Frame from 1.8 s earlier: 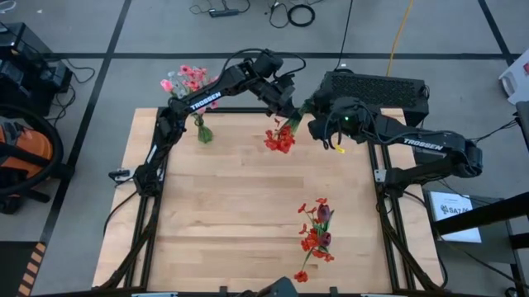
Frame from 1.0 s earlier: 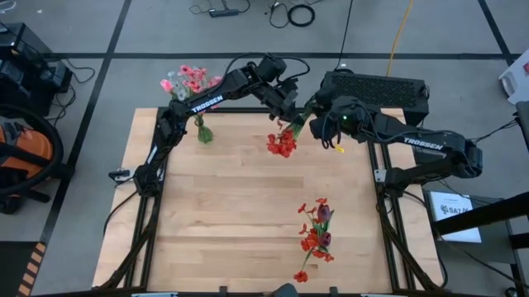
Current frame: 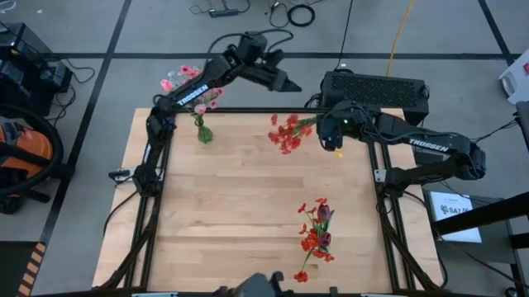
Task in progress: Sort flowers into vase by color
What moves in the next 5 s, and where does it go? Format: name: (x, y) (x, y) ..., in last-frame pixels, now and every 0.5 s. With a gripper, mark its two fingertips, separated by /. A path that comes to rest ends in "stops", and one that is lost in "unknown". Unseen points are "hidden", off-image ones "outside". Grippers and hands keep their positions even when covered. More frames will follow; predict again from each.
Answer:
red poppy bunch: (296, 132) (343, 96) (352, 96) (352, 105) (350, 110) (350, 111) (350, 111) (350, 111) (350, 111) (358, 111) (368, 141)
robot's left gripper: (298, 89)/(300, 89) (280, 71)/(283, 77) (291, 115)/(292, 121) (285, 152)/(286, 157) (243, 169)/(243, 173) (240, 176)/(240, 182) (228, 178)/(227, 183) (216, 167)/(216, 171) (210, 168)/(210, 173) stops
robot's right gripper: (315, 115)/(315, 115) (339, 121)/(339, 121) (346, 123)/(346, 123) (341, 139)/(341, 139) (341, 147)/(341, 147) (341, 147)/(341, 146) (340, 147)/(341, 147) (340, 147)/(341, 146) (340, 147)/(341, 146) (345, 144)/(345, 144) (345, 161)/(345, 161)

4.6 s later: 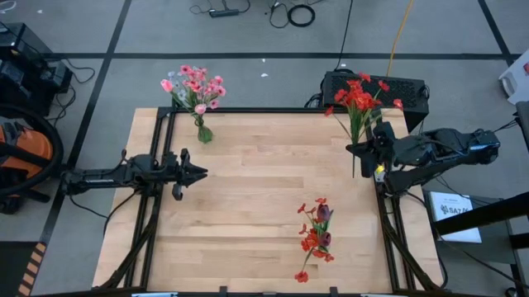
red poppy bunch: (360, 111) (370, 148) (381, 184) (396, 219) (388, 232) (378, 231) (368, 235) (354, 243) (343, 248) (339, 250) (338, 248)
purple tulip: (323, 220) (323, 220) (323, 220) (323, 220) (323, 220) (323, 220) (323, 220) (325, 222) (326, 223) (332, 227) (336, 228)
purple tulip: (324, 241) (324, 241) (324, 241) (324, 241) (324, 241) (324, 241) (324, 241) (323, 242) (317, 242) (314, 242) (312, 245)
robot's right gripper: (346, 147)/(346, 147) (345, 167)/(345, 167) (350, 202)/(350, 202) (357, 231)/(357, 231) (350, 244)/(350, 244) (341, 238)/(341, 237) (335, 238)/(335, 238) (326, 244)/(326, 244) (319, 246)/(319, 246) (317, 249)/(317, 248) (318, 250)/(318, 250)

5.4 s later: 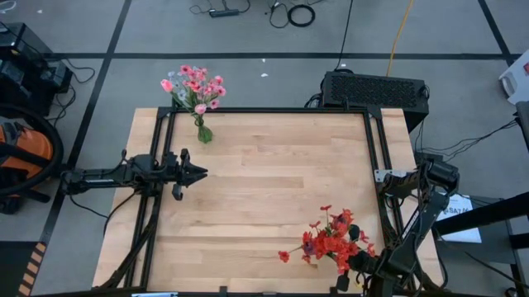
purple tulip: (338, 228) (341, 228) (351, 225) (349, 227) (347, 229) (346, 228) (345, 228) (344, 227) (344, 226) (341, 225) (337, 224)
purple tulip: (312, 247) (314, 254) (324, 277) (332, 275) (330, 278) stops
robot's right gripper: (320, 249)/(320, 248) (320, 250)/(321, 246) (326, 256)/(327, 248) (330, 253)/(331, 248) (334, 259)/(334, 255) (334, 257)/(334, 255) (334, 255)/(334, 255) (348, 259)/(348, 259) (365, 234)/(365, 234) (343, 201)/(343, 201) (316, 187)/(316, 187)

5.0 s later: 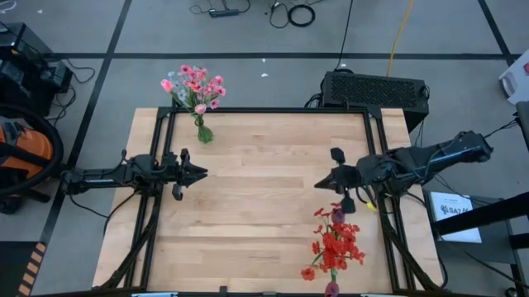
robot's right gripper: (316, 187)/(316, 187) (317, 178)/(317, 178) (328, 177)/(328, 177) stops

